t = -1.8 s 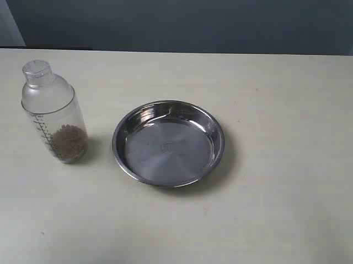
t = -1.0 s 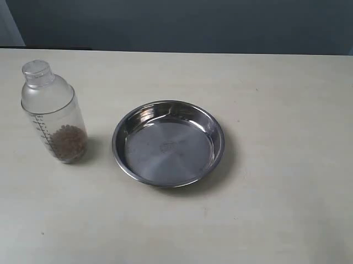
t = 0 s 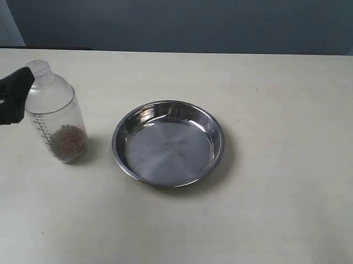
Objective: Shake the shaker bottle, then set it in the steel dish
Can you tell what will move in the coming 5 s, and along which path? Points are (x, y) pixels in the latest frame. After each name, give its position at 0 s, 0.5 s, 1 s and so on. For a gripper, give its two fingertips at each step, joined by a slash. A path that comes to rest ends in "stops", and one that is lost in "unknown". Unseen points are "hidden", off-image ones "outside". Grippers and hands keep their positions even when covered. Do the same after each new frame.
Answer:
clear shaker bottle: (55, 112) (55, 112) (55, 112) (55, 111) (54, 110) (51, 109) (55, 110) (64, 110) (66, 87) (90, 50) (133, 46)
robot's left gripper: outside/(29, 69) outside/(44, 120) (19, 121)/(68, 129) (37, 111)/(81, 117) (44, 106)/(87, 111) (41, 106)/(84, 109) (49, 111)/(86, 115) (61, 112)/(96, 118) (60, 89)/(95, 95) (89, 59)/(120, 73) (145, 71)/(177, 95)

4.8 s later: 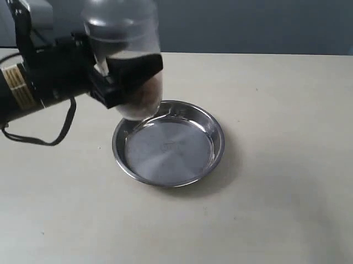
clear shaker bottle: (127, 43) (141, 51) (156, 59) (161, 72) (166, 84) (168, 58) (168, 37) (164, 72) (157, 79) (163, 67) (161, 49)
robot's left gripper: (132, 36)/(163, 58) outside/(181, 23) (155, 54)/(190, 74) (161, 79)/(193, 99) (166, 30)/(207, 54) (166, 53)/(205, 79) (153, 52)/(193, 74) (145, 69)/(186, 89) (130, 71)/(172, 79) (143, 77)/(184, 88) (144, 51)/(187, 64)

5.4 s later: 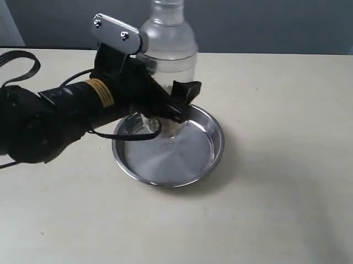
clear shaker bottle: (167, 66) (174, 36) (167, 5) (157, 71) (154, 73) (151, 54) (154, 15) (152, 44) (176, 0) (159, 73) (159, 90)
robot's left gripper: (162, 57)/(204, 78) (165, 41)/(210, 59) outside/(208, 17) outside/(196, 7) outside/(197, 12) outside outside outside outside outside (166, 21)/(218, 44)

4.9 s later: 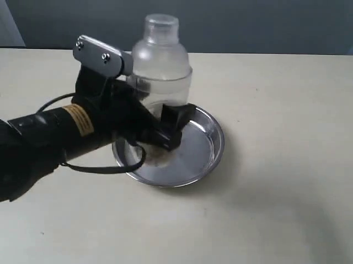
clear shaker bottle: (158, 92) (162, 82) (167, 72) (164, 43) (188, 46) (133, 0) (162, 94) (174, 92) (191, 31) (181, 99) (177, 99)
robot's left gripper: (154, 81)/(197, 103) (141, 103)/(183, 119) (148, 83)/(191, 98) (169, 57)/(215, 81) outside outside (155, 82)/(197, 100) (171, 81)/(210, 98) (165, 86)/(204, 104) (155, 102)/(194, 118) (173, 54)/(217, 74)

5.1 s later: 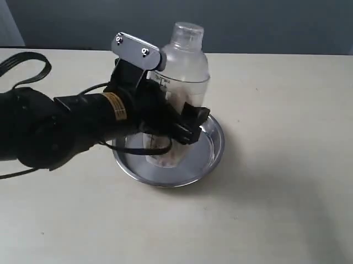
clear shaker bottle: (176, 95) (190, 37) (185, 75) (177, 87) (187, 76) (169, 96) (179, 43) (178, 58) (167, 80) (161, 96) (159, 107)
robot's left gripper: (171, 87)/(212, 108) (185, 21)/(235, 44) (180, 63)/(223, 84) (182, 52)/(226, 73) (182, 45)/(227, 72) (163, 85)/(204, 105) (175, 29)/(224, 52) (170, 53)/(214, 72) (160, 72)/(201, 84) (150, 93)/(189, 102) (147, 100)/(185, 109)

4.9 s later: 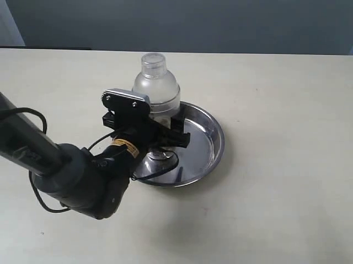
clear shaker bottle: (157, 106) (168, 110) (170, 110) (173, 112) (170, 114) (165, 108) stops
robot's left gripper: (147, 100)/(185, 109) (159, 102)/(196, 115) (160, 103)/(197, 116) (165, 104)/(202, 119) (162, 99)/(200, 115) (157, 95)/(196, 110) (155, 99)/(193, 114) (156, 101)/(194, 116) (157, 95)/(195, 110) (154, 89)/(194, 104) (155, 91)/(194, 106)

